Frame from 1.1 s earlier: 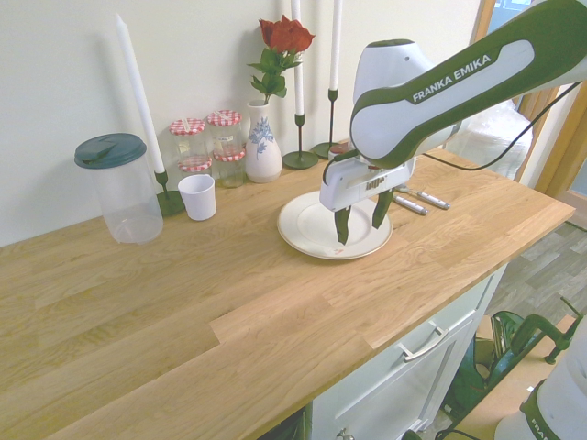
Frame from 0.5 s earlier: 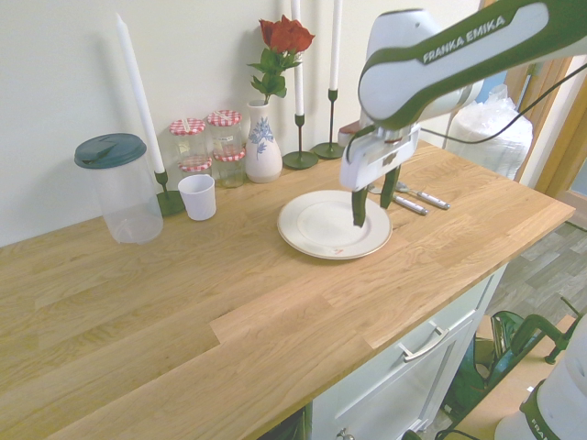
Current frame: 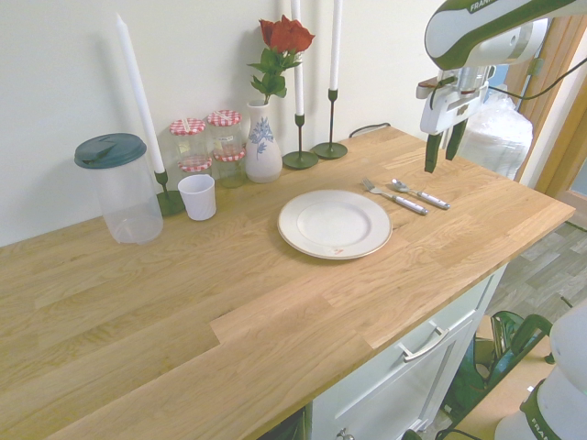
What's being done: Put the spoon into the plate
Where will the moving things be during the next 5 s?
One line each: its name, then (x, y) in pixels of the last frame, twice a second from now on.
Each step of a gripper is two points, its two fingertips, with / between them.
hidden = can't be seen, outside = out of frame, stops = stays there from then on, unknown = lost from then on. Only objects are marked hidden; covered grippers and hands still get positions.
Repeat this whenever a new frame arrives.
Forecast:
white-handled metal spoon: (420, 194) (420, 194) (420, 194) (420, 194) (420, 194) (420, 194) (421, 193) (422, 190) (408, 181) (378, 161) (347, 178)
robot gripper: (429, 172)/(449, 159) (433, 185)/(452, 172) (431, 196)/(449, 182) (429, 204)/(447, 191) (424, 206)/(442, 194) (424, 204)/(439, 193) (427, 201)/(435, 194) (426, 199)/(433, 194) (413, 190)/(420, 185) (383, 171)/(391, 167) (352, 190)/(360, 185)

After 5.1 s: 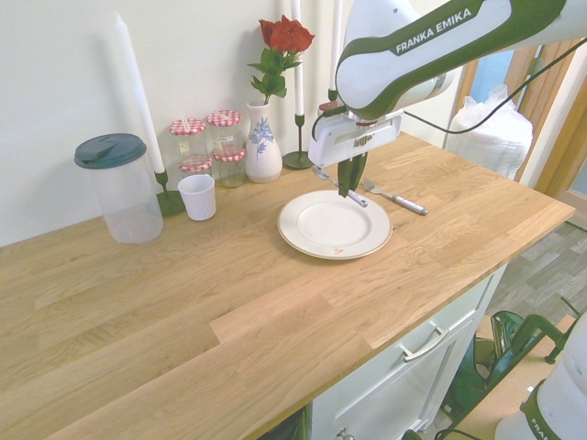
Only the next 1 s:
white-handled metal spoon: (338, 185) (325, 211) (324, 220)
robot gripper: (343, 197)/(352, 192) (328, 221)/(337, 217) (327, 230)/(336, 225)

